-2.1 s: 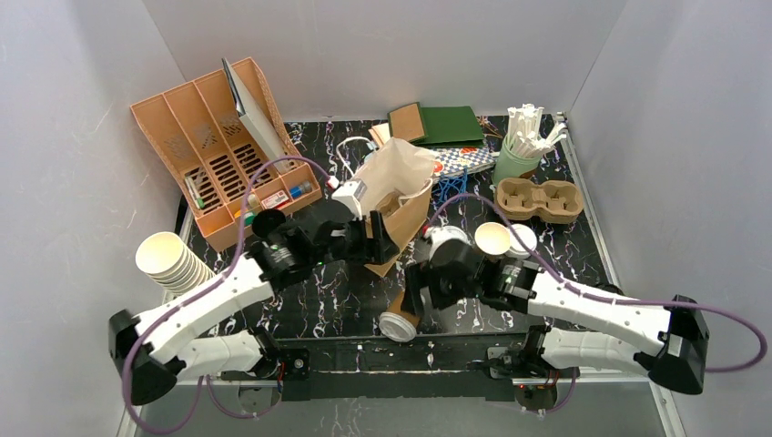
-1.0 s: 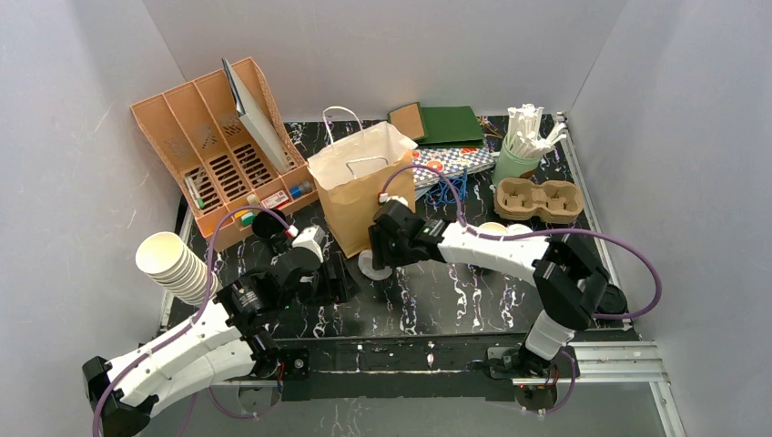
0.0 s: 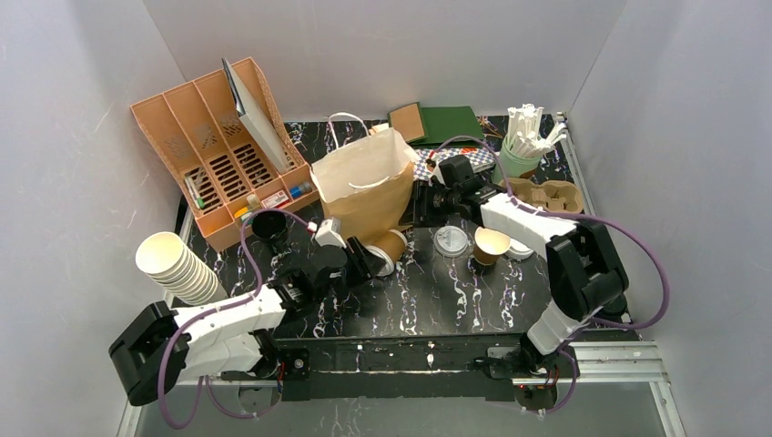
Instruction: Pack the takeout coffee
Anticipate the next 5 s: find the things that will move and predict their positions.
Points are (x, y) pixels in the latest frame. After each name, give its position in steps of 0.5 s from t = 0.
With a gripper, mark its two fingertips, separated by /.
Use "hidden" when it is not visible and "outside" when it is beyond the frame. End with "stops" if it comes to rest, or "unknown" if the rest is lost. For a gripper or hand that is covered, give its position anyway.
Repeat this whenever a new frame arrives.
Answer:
brown coffee cup with white lid: (386, 252) (391, 253) (400, 253) (394, 279) (388, 293) (375, 282) (370, 258) (379, 254) stops
robot's left gripper: (372, 264)/(384, 260) (379, 257)/(390, 252) (397, 237)/(408, 235) (401, 233)/(412, 231) (354, 248)/(378, 243) (347, 275)/(372, 268) (332, 280)/(356, 269) (345, 276)/(366, 264) (375, 269)/(384, 263) (375, 261)/(384, 253) (379, 260)/(385, 256)
robot's right gripper: (400, 222)/(413, 224) (396, 230)/(405, 232) (402, 226)/(406, 227) (404, 240)/(411, 242) (391, 298)/(415, 283) (385, 310)/(410, 290) (363, 254)/(381, 248) (397, 234)/(416, 236) (396, 224)/(408, 226) (387, 227)/(396, 229) (392, 229)/(394, 230)

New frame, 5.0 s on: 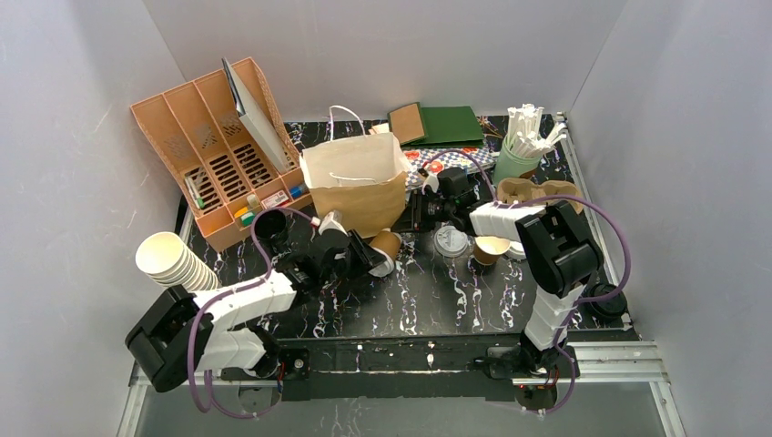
brown paper bag: (356, 185) (353, 182) (352, 179) (354, 180) (352, 194) (348, 199) stops
brown coffee cup with white lid: (382, 254) (400, 256) (398, 264) stops
robot's left gripper: (378, 260)/(384, 256) (393, 241)/(399, 237) (392, 243)/(400, 239) (371, 208)/(385, 204) (321, 181)/(345, 175) (290, 186)/(321, 179) (284, 194)/(316, 187) (284, 201)/(314, 192) (282, 198)/(311, 188) stops
robot's right gripper: (391, 229)/(394, 230) (399, 239)/(401, 239) (403, 240)/(407, 241) (404, 227)/(431, 222) (387, 257)/(418, 244) (381, 266)/(410, 251) (381, 266)/(411, 251) (379, 254)/(409, 238) (383, 262)/(413, 246) stops

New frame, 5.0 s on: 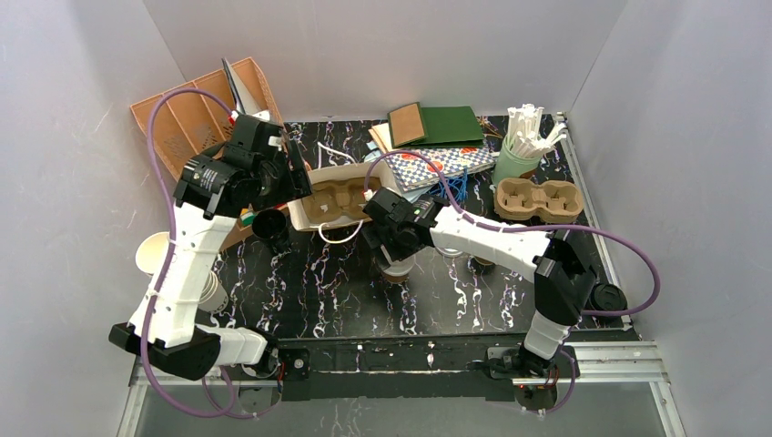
brown paper bag: (345, 197) (346, 198) (349, 198) (353, 190) (361, 192) (359, 195) (360, 200) (360, 208) stops
brown coffee cup with white lid: (397, 263) (399, 264) (402, 264) (409, 247) (414, 220) (388, 191) (378, 203) (381, 195) stops
cardboard cup carrier: (344, 199) (345, 199) (343, 200) (349, 192) (355, 189) (355, 194) (355, 198) (356, 202) (357, 205) stops
robot's left gripper: (280, 198)/(309, 189) (274, 219)/(306, 210) (302, 216)/(306, 215) (310, 207)/(312, 206) (318, 210)/(320, 209) (325, 216)/(326, 215) (325, 220)/(331, 216) (309, 200)/(333, 192) (331, 181)/(357, 185) (343, 186)/(368, 194) (343, 182)/(366, 189)
robot's right gripper: (385, 263)/(411, 250) (388, 265)/(413, 251) (391, 264)/(417, 251) (403, 256)/(431, 242) (418, 223)/(448, 207) (385, 201)/(412, 180) (374, 210)/(398, 191) (376, 198)/(399, 183) (371, 193)/(395, 178) stops

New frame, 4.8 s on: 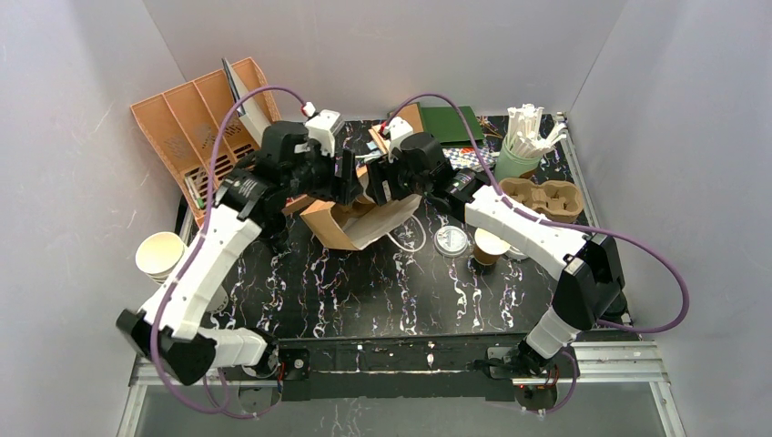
brown paper bag: (359, 209) (371, 212) (383, 215) (392, 212) (399, 208) (406, 203) (409, 203) (411, 204) (409, 205) (405, 204) (402, 200)
brown coffee cup with white lid: (374, 190) (381, 198) (388, 206) (394, 202) (400, 195) (405, 188) (407, 189) (407, 193) (405, 194) (401, 193) (394, 189)
cardboard cup carrier: (358, 206) (369, 215) (379, 224) (387, 223) (395, 220) (402, 217) (405, 218) (406, 220) (404, 220) (400, 220) (397, 217)
robot's left gripper: (337, 181)/(362, 189) (351, 179)/(354, 179) (366, 194)/(367, 194) (390, 203)/(391, 203) (394, 204)/(396, 204) (347, 215)/(376, 204) (343, 141)/(363, 135) (368, 134)/(388, 126) (386, 144)/(405, 139) (389, 143)/(390, 143) (381, 153)/(383, 153)
robot's right gripper: (369, 189)/(393, 177) (373, 194)/(398, 182) (375, 204)/(399, 189) (404, 216)/(432, 203) (410, 214)/(439, 206) (398, 178)/(426, 172) (394, 187)/(421, 180) (395, 191)/(422, 184) (395, 191)/(422, 184) (399, 191)/(427, 184) (385, 187)/(415, 177)

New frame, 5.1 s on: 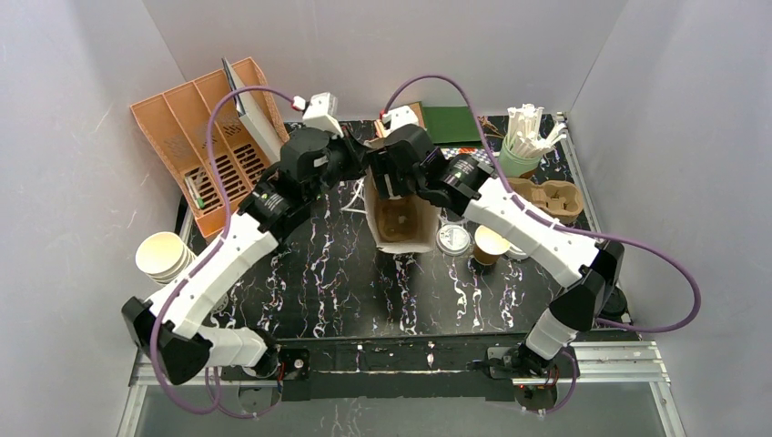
brown paper bag: (402, 198) (397, 207) (400, 220) (409, 223) (409, 227) (404, 227) (397, 220) (391, 212) (388, 204) (391, 203) (404, 207)
brown coffee cup with white lid: (393, 185) (390, 207) (398, 229) (404, 240) (399, 237) (396, 238) (394, 233) (390, 222) (385, 216) (390, 220) (415, 239)
cardboard cup carrier: (397, 214) (391, 216) (392, 218) (392, 221) (391, 223) (388, 222) (385, 219) (381, 215) (378, 212) (382, 216) (399, 228)
robot's left gripper: (372, 150)/(374, 150) (359, 171)/(361, 171) (359, 180)/(361, 179) (374, 187)/(376, 187) (379, 204)/(381, 205) (374, 219)/(375, 220) (362, 228)/(363, 228) (363, 227)/(365, 227) (361, 224)/(362, 225) (358, 222)/(360, 222) (377, 210)/(379, 209)
robot's right gripper: (380, 184)/(410, 173) (382, 212)/(410, 199) (387, 230)/(415, 219) (395, 242)/(422, 230) (391, 240)/(417, 228) (389, 242)/(414, 229) (385, 242)/(410, 230) (390, 229)/(414, 217) (381, 223)/(404, 210) (388, 223)/(412, 209) (402, 238)/(428, 226)

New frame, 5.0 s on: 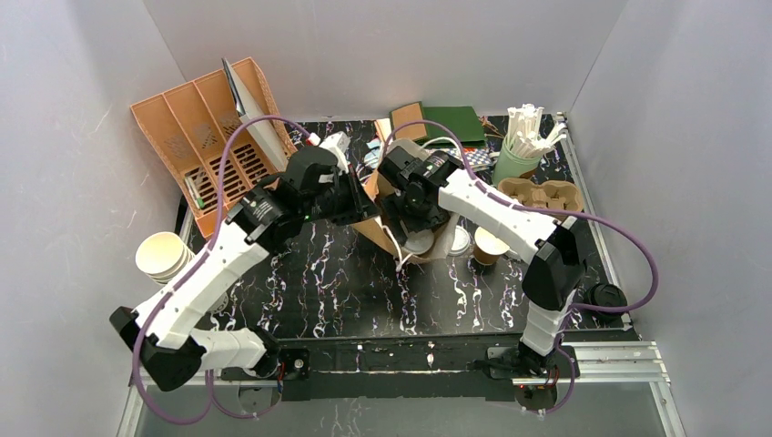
brown paper bag: (405, 208) (414, 229) (414, 229) (411, 226) (410, 222) (409, 220) (403, 216) (391, 207) (378, 199) (361, 197) (355, 197)
cardboard cup carrier: (401, 229) (409, 240) (408, 240) (407, 239) (407, 236) (406, 234) (400, 229) (389, 221) (378, 213) (364, 210) (358, 212)
robot's left gripper: (378, 211)/(380, 211) (372, 213)/(374, 212) (365, 216)/(367, 216) (361, 215)/(363, 214) (362, 212)/(364, 211) (361, 206)/(363, 206) (353, 201)/(355, 200) (347, 186)/(349, 186) (332, 167)/(334, 166) (323, 151)/(325, 150) (316, 146)/(332, 138)
robot's right gripper: (404, 242)/(431, 230) (414, 265)/(441, 254) (411, 269)/(438, 259) (409, 266)/(438, 255) (397, 240)/(430, 229) (387, 218)/(417, 209) (378, 178)/(396, 178) (425, 115)/(431, 129) (457, 108)/(469, 124) (500, 156)/(515, 167) (509, 169)/(521, 177)

